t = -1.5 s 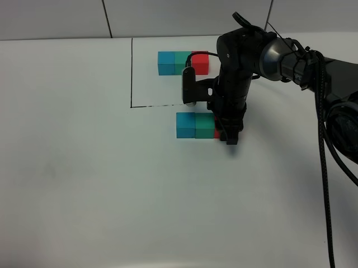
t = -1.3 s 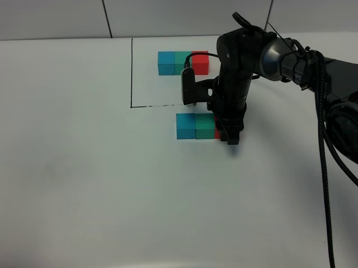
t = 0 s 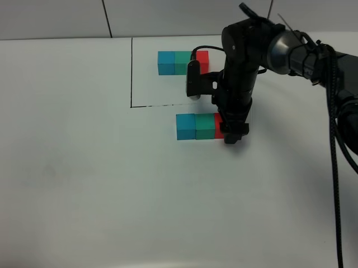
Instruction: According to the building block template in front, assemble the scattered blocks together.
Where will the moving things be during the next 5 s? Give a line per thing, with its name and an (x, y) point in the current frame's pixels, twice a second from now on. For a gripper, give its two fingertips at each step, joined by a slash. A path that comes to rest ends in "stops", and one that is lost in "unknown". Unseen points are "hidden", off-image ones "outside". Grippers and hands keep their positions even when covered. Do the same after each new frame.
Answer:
black robot gripper: (230, 142)/(229, 120) (279, 135)/(275, 117) (316, 97)/(304, 87) outside outside outside outside outside outside outside outside

